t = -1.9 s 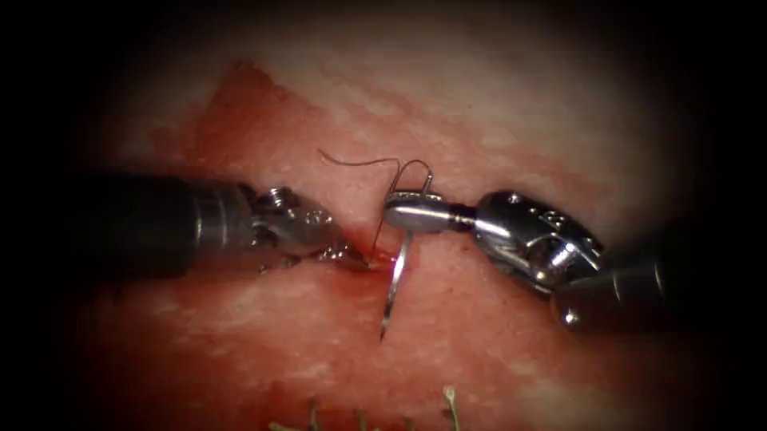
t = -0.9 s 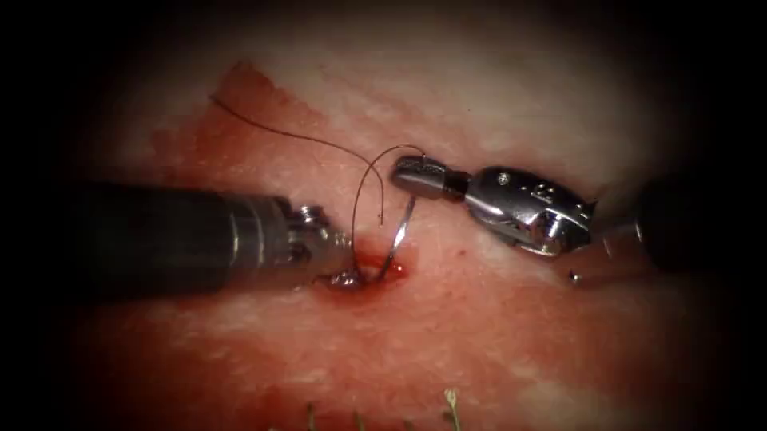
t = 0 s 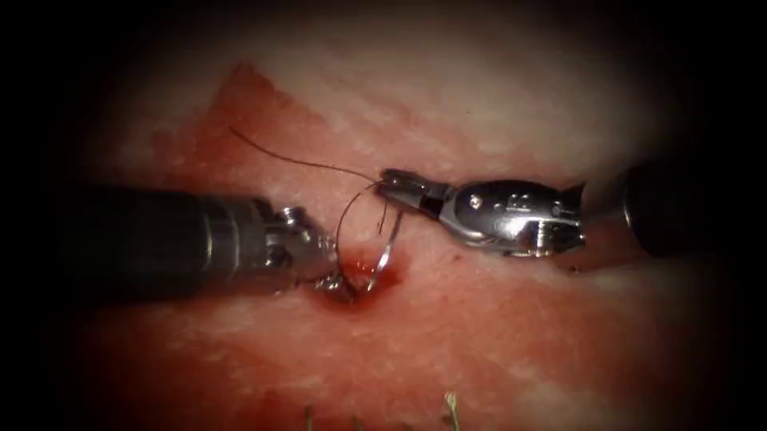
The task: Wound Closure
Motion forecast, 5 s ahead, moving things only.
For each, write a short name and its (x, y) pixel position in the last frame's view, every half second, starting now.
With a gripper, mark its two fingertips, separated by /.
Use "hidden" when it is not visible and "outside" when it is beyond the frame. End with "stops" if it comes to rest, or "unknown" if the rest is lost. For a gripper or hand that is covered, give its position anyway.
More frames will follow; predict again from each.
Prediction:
curved suture needle: (388, 243) (369, 259) (374, 254) (378, 250) (375, 253) (371, 258) (368, 262) (366, 261) (364, 261) (361, 265) (356, 266)
thin black suture thread: (331, 192) (303, 232) (309, 234) (314, 236) (316, 241) stops
left gripper: (357, 296)/(352, 300) (356, 298)/(351, 303) (354, 317)/(350, 323) (353, 335)/(349, 343) (348, 342)/(344, 350) (342, 347)/(339, 354) (336, 351)/(332, 357) (326, 354)/(322, 360) (319, 356)/(314, 363) stops
right gripper: (382, 176)/(375, 189) (352, 198)/(345, 213) (357, 195)/(351, 210) (361, 192)/(356, 208) (359, 197)/(355, 212) (356, 203)/(351, 218) (353, 209)/(348, 223) (351, 210)/(345, 223) (349, 211)/(343, 224) (342, 218)/(336, 230) (336, 219)/(330, 230)

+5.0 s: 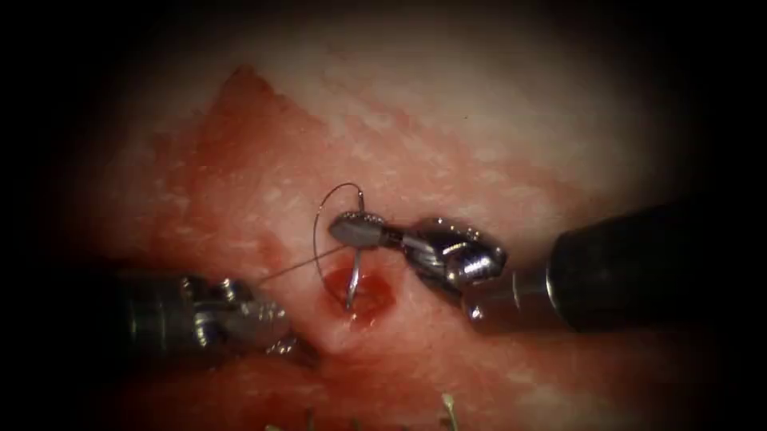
curved suture needle: (356, 266) (356, 268) (356, 271) (356, 273) (353, 277) (352, 283) (332, 322) (326, 333) (344, 301) (351, 285) (358, 270)
thin black suture thread: (315, 247) (317, 247) (317, 249) (314, 249) (310, 251) (304, 257) (313, 225) (314, 262) (284, 221) (291, 202) (298, 184)
left gripper: (322, 360)/(318, 368) (322, 361)/(318, 368) (322, 362)/(317, 369) (321, 363)/(316, 370) (320, 365)/(315, 372) (320, 368)/(315, 374) (320, 360)/(315, 367) (316, 356)/(312, 363) (314, 344)/(309, 353) (325, 320)/(320, 342) (336, 297)/(330, 331)
right gripper: (336, 219)/(330, 230) (335, 224)/(330, 234) (334, 230)/(330, 239) (333, 235)/(330, 244) (329, 239)/(326, 247) (329, 249)/(325, 257) (317, 296)/(314, 304) (308, 289)/(302, 301) (349, 259)/(337, 284) (372, 243)/(360, 279) (395, 227)/(383, 274)

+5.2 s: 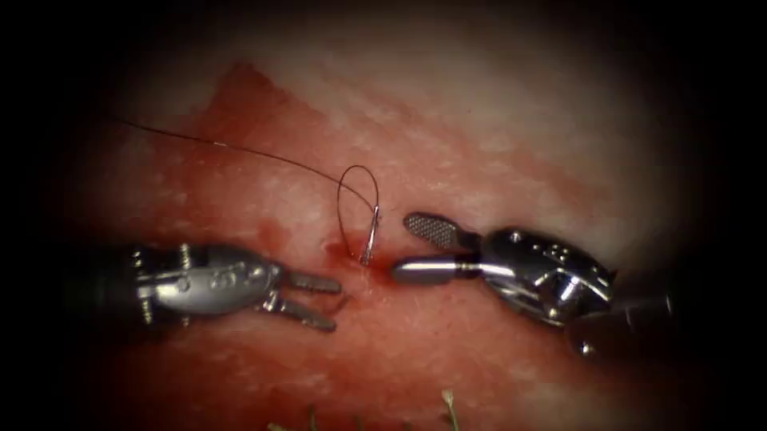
curved suture needle: (361, 263) (362, 262) (357, 284) (344, 309) (328, 322) (304, 284) (293, 274) (290, 277) (286, 279) (278, 277) (261, 260)
thin black suture thread: (301, 176) (301, 175) (284, 208) (301, 184) (314, 165) (317, 163) (318, 182) (329, 176) (339, 163) (344, 169) (349, 186)
left gripper: (340, 287)/(334, 327) (355, 290)/(344, 332) (352, 302)/(346, 320) (348, 318)/(340, 335) (337, 326)/(329, 344) (304, 306)/(295, 330) (288, 306)/(277, 334) (282, 311)/(272, 339) (277, 311)/(267, 339) (269, 309)/(259, 336) (253, 289)/(242, 316)
right gripper: (404, 220)/(392, 272) (403, 224)/(388, 275) (403, 226)/(387, 278) (399, 232)/(384, 284) (392, 239)/(378, 292) (374, 253)/(357, 311) (346, 267)/(324, 323) (335, 272)/(313, 327) (335, 286)/(322, 321) (332, 302)/(326, 317) (330, 294)/(312, 337)

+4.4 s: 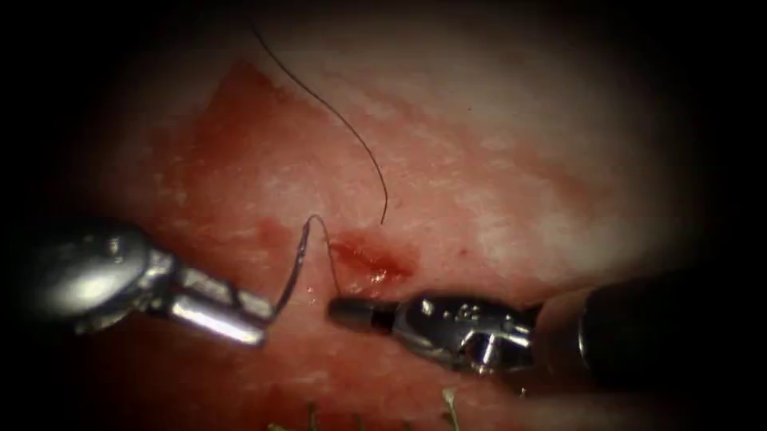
curved suture needle: (282, 280) (264, 263) (247, 247) (226, 238) (218, 232) (210, 229) (208, 227) (206, 225) (211, 220) (233, 91) (243, 40)
thin black suture thread: (343, 165) (348, 183) (354, 200) (351, 187) (348, 188) (343, 190) (341, 193) (340, 196) (340, 194) (333, 187) (330, 184)
left gripper: (272, 312)/(262, 340) (256, 293)/(246, 320) (240, 274)/(229, 299) (215, 257)/(205, 284) (206, 254)/(195, 279) (195, 251)/(187, 277) (192, 249)/(183, 274) (189, 247)/(180, 272) (199, 242)/(191, 263) (187, 213)/(157, 307) (198, 170)/(169, 282)
right gripper: (332, 304)/(328, 312) (330, 296)/(315, 333) (328, 287)/(301, 353) (358, 273)/(332, 330) (336, 296)/(332, 305) (338, 311)/(334, 320) (338, 303)/(325, 337) (339, 295)/(315, 354) (372, 287)/(346, 356) (387, 287)/(361, 353) (393, 288)/(366, 353)

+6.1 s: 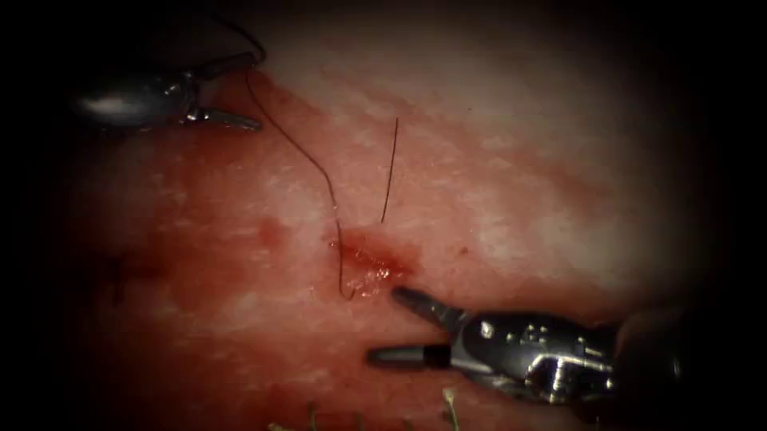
curved suture needle: (244, 40) (245, 43) (236, 62) (237, 98) (284, 141) (270, 164) (276, 188) (273, 195) (242, 242) (210, 182) (264, 174)
thin black suture thread: (330, 183) (326, 189) (315, 203) (326, 221) (363, 237) (355, 237) (358, 242) (372, 248) (356, 262) (334, 245) (349, 248)
left gripper: (258, 57)/(260, 126) (265, 69)/(271, 108) (258, 97)/(258, 107) (263, 131)/(263, 144) (323, 170)/(323, 183) (335, 207)/(334, 218) (339, 251)/(337, 262) (327, 274)/(326, 283) (291, 295)/(292, 306) (279, 195)/(282, 211) (374, 200)/(374, 212)
right gripper: (393, 292)/(366, 356) (389, 292)/(363, 357) (398, 285)/(376, 341) (383, 270)/(371, 305) (310, 258)/(303, 273) (305, 221)/(279, 275) (302, 189)/(271, 255) (309, 195)/(268, 261) (332, 208)/(292, 268) (320, 224)/(283, 284) (300, 241)/(259, 298)

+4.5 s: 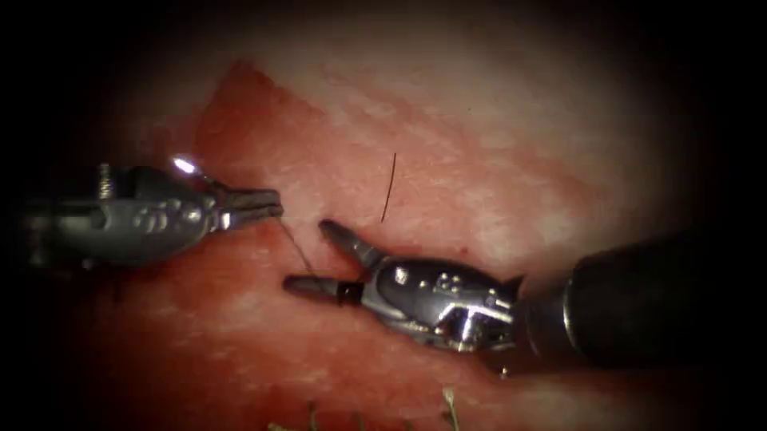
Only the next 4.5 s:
curved suture needle: (210, 182) (264, 174) (271, 174) (274, 186) (276, 198) (282, 210) (288, 221) (285, 221) (278, 216) (273, 212)
thin black suture thread: (334, 245) (349, 248) (345, 277) (361, 270) (377, 264) (390, 260) (397, 259) (399, 256) (394, 253) (391, 250)
left gripper: (279, 195)/(282, 211) (374, 200)/(374, 212) (362, 221)/(361, 232) (352, 241)/(352, 251) (343, 260)/(342, 269) (344, 275)/(344, 283) (358, 275)/(358, 283) (362, 266)/(362, 274) (364, 259)/(364, 268) (366, 254)/(366, 263)
right gripper: (320, 224)/(283, 284) (300, 241)/(259, 298) (291, 257)/(260, 320) (316, 244)/(287, 298) (341, 230)/(314, 275) (360, 222)/(334, 260) (370, 220)/(344, 254) (378, 214)/(349, 244) (381, 207)/(349, 233) (382, 201)/(350, 224)

